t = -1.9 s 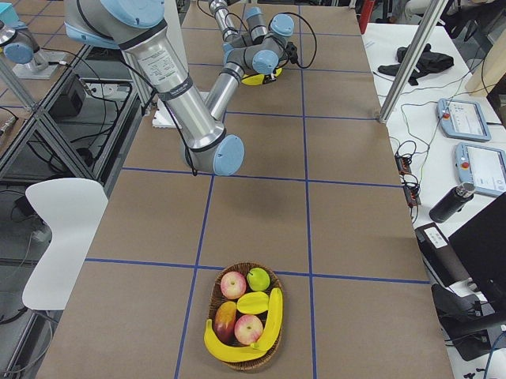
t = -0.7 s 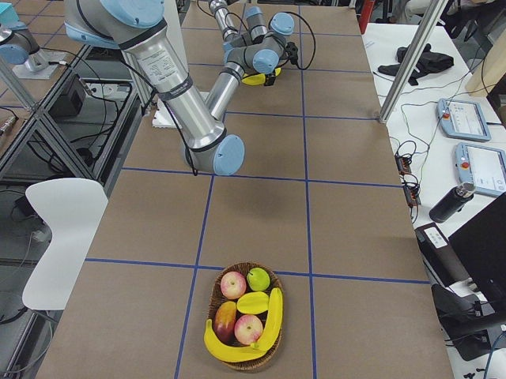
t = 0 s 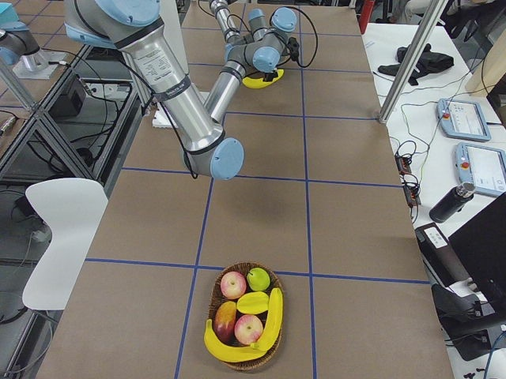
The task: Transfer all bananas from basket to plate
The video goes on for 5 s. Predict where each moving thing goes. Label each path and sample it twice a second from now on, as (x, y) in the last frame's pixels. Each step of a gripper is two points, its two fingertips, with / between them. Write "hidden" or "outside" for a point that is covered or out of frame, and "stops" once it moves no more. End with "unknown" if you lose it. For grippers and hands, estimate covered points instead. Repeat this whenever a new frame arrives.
yellow banana: (263, 82) (269, 71) (275, 60) (278, 52) (272, 53) stops
robot's left gripper: (274, 82)/(276, 78) (288, 78)/(290, 75) (297, 58)/(299, 56) (293, 49)/(294, 48) (282, 48)/(282, 49) (279, 52)/(279, 53) (279, 53)/(279, 54) (280, 52)/(280, 53) (281, 48)/(280, 50) (288, 37)/(289, 40) (293, 28)/(294, 33)
robot's right gripper: (261, 62)/(265, 81) (266, 70)/(268, 90) (280, 87)/(280, 107) (286, 97)/(285, 116) (284, 100)/(284, 119) (283, 100)/(284, 119) (283, 101)/(283, 119) (284, 100)/(284, 119) (285, 102)/(286, 120) (299, 121)/(301, 140) (302, 171)/(309, 192)

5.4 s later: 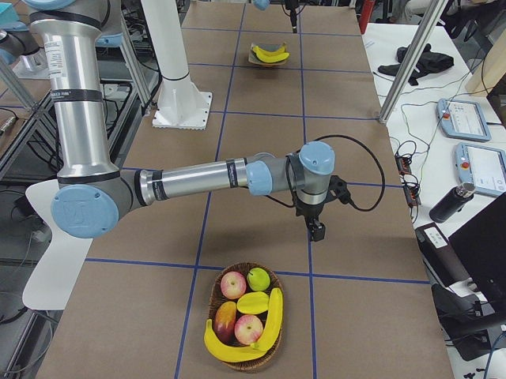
robot's right gripper: (300, 213)/(313, 236) (293, 255)/(313, 277) (287, 284)/(310, 305) (280, 305)/(303, 326) (268, 315)/(290, 337) (267, 316)/(289, 338) (266, 316)/(288, 337) (264, 317)/(285, 338) (265, 318)/(285, 337) (267, 322)/(286, 340) (270, 325)/(284, 338)

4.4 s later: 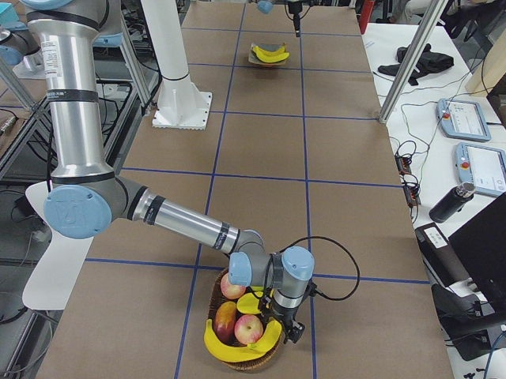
yellow banana: (272, 325) (272, 325) (274, 324) (278, 316) (292, 296) (305, 276) (310, 241) (306, 190) (302, 140) (292, 121) (283, 102)
robot's left gripper: (297, 32)/(297, 37) (297, 32)/(297, 37) (297, 32)/(297, 37) (296, 32)/(297, 37) (296, 32)/(297, 37) (296, 32)/(297, 37) (298, 32)/(298, 36) (301, 32)/(303, 36) (302, 42)/(306, 44) (299, 55)/(304, 53) (297, 63)/(301, 57)
robot's right gripper: (267, 322)/(286, 340) (269, 324)/(285, 339) (273, 326)/(283, 335) (276, 321)/(286, 330) (281, 315)/(291, 323) (297, 290)/(307, 299) (321, 232)/(331, 240) (315, 181)/(322, 189) (299, 141)/(304, 148) (286, 110)/(289, 117) (277, 96)/(278, 102)

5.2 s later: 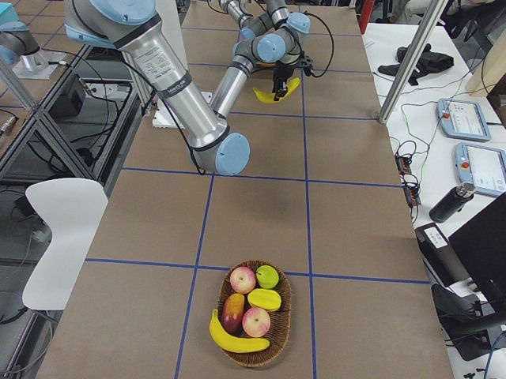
robot's left gripper: (295, 65)/(299, 57) (294, 71)/(298, 64) (291, 76)/(295, 68) (289, 77)/(294, 70) (288, 81)/(292, 73) (286, 83)/(290, 76) (286, 84)/(290, 78) (287, 85)/(290, 80) stops
robot's right gripper: (274, 94)/(276, 101) (271, 91)/(273, 97) (271, 87)/(273, 93) (271, 86)/(273, 92) (271, 85)/(273, 91) (271, 85)/(273, 91) (271, 85)/(272, 91) (271, 85)/(272, 91) (271, 84)/(272, 91) (271, 79)/(274, 92) (270, 74)/(273, 90)

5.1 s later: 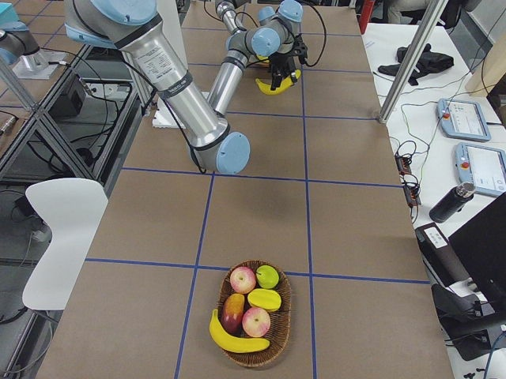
yellow banana: (279, 86) (285, 80) (287, 72) (282, 62) (276, 53) (272, 47) (270, 50) stops
robot's left gripper: (292, 85)/(294, 83) (300, 82)/(302, 80) (298, 62)/(301, 61) (292, 52)/(294, 52) (283, 47)/(284, 50) (279, 51)/(279, 54) (277, 54)/(277, 57) (277, 55)/(277, 59) (277, 56)/(277, 59) (278, 55)/(277, 60) (278, 51)/(278, 59)
robot's right gripper: (270, 73)/(273, 90) (273, 76)/(275, 93) (280, 87)/(281, 105) (282, 96)/(283, 112) (283, 99)/(283, 115) (283, 102)/(284, 117) stops

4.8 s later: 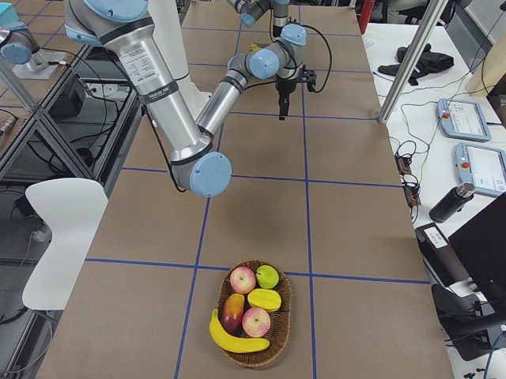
robot's left gripper: (278, 52)/(277, 60) (281, 49)/(280, 56) (293, 49)/(293, 56) (298, 53)/(299, 60) (301, 55)/(303, 62) (304, 56)/(306, 63) stops
robot's right gripper: (281, 104)/(282, 120) (282, 104)/(283, 119) (290, 122)/(293, 138) (291, 175)/(295, 195) (270, 237)/(267, 263) (248, 279)/(240, 308) (232, 310)/(223, 340) (227, 314)/(218, 345) (224, 316)/(214, 346) (221, 320)/(214, 342) (221, 321)/(213, 342)

